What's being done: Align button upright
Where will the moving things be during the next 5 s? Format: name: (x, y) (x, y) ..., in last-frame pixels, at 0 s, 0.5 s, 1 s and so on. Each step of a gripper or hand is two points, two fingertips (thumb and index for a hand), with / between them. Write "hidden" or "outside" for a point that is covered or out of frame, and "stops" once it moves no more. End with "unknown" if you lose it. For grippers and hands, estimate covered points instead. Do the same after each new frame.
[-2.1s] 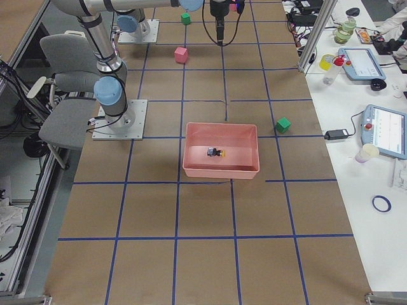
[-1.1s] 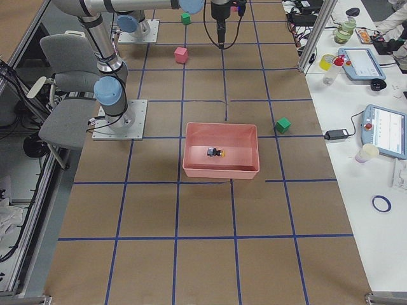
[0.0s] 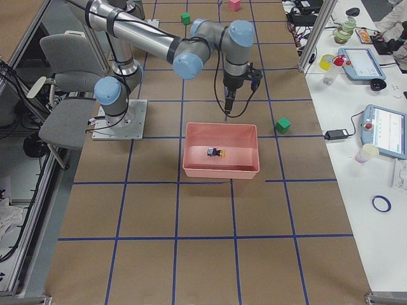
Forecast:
robot's right gripper: (230, 104)/(227, 119) (224, 128)/(222, 143) (221, 132)/(220, 148) (219, 134)/(218, 150) (223, 141)/(223, 157) (223, 143)/(224, 158) (222, 143)/(223, 159) (219, 143)/(220, 159) (218, 140)/(219, 156) stops

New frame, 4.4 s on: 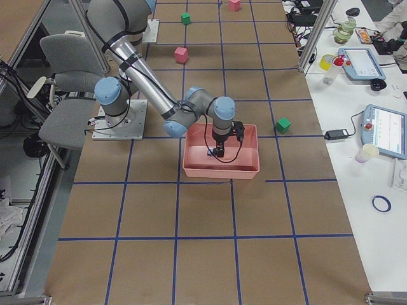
yellow-capped push button: (216, 152) (216, 152) (216, 152) (216, 153) (216, 153) (216, 154) (225, 144) (232, 123) (230, 85) (220, 52) (218, 48)
robot's right gripper: (217, 140)/(218, 156) (216, 140)/(216, 156) (216, 141)/(217, 157) (215, 143)/(215, 158) (214, 147)/(214, 157) (213, 151)/(214, 157) (220, 149)/(221, 155) (228, 121)/(230, 127) (228, 77)/(230, 82) (217, 50)/(218, 54) (215, 47)/(217, 51)

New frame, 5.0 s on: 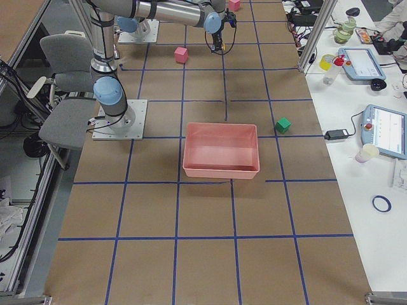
yellow-capped push button: (218, 48) (215, 50) (212, 51) (208, 53) (207, 52) (206, 51) (207, 52) (212, 57) (216, 61) stops
robot's right gripper: (215, 47)/(217, 51) (213, 50)/(213, 54) (212, 49)/(208, 53) (210, 50)/(205, 52) (208, 49)/(203, 49) (208, 47)/(202, 46) (212, 54)/(206, 52) (217, 60)/(212, 58) (221, 62)/(217, 59) stops

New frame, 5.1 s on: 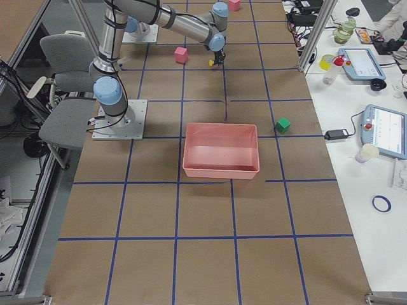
robot's left gripper: outside outside outside outside outside/(228, 3) (224, 8)/(227, 16) (218, 25)/(222, 33) (215, 38)/(219, 46) (213, 49)/(218, 57) (210, 57)/(215, 65) (209, 60)/(213, 68)
robot's right gripper: (219, 65)/(217, 61) (216, 65)/(214, 61) (211, 65)/(208, 60) (214, 63)/(207, 53) (221, 63)/(212, 53) (222, 66)/(210, 57) (219, 67)/(204, 60) (221, 64)/(204, 62) (224, 63)/(209, 67) (228, 61)/(214, 67) (228, 59)/(214, 66)

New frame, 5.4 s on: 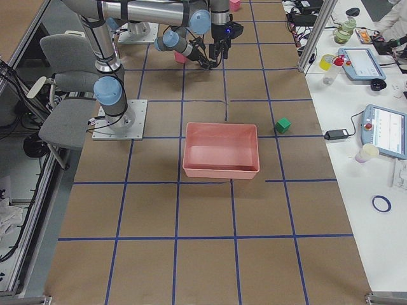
yellow-capped push button: (210, 64) (210, 63) (211, 62) (220, 56) (223, 53) (222, 52) (221, 51) (221, 54) (221, 56) (221, 59) (223, 60)
robot's left gripper: (209, 62)/(212, 68) (209, 63)/(212, 68) (210, 63)/(212, 66) (220, 57)/(222, 59) (222, 52)/(225, 55) (220, 49)/(224, 51) (219, 54)/(225, 55) (220, 56)/(225, 56) (220, 60)/(225, 60) (220, 61)/(225, 62) (223, 61)/(229, 62)
robot's right gripper: (225, 60)/(216, 67) (225, 54)/(220, 62) (227, 37)/(225, 47) (224, 29)/(223, 40) (217, 31)/(220, 42) (214, 34)/(218, 44) (213, 34)/(218, 45) (213, 34)/(218, 44) (216, 30)/(221, 41) (224, 34)/(226, 46) (224, 36)/(225, 48)

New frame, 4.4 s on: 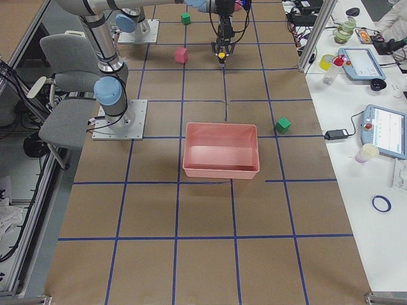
purple-gloved human hand: outside outside outside outside (31, 230)/(44, 236) (40, 189)/(54, 199) (42, 149)/(56, 162) (34, 121)/(50, 135) outside outside outside
robot's left gripper: (220, 61)/(225, 62) (223, 61)/(228, 61) (223, 64)/(229, 64) (222, 58)/(235, 59) (225, 43)/(238, 44) (220, 20)/(227, 24) outside/(221, 1) outside outside outside outside

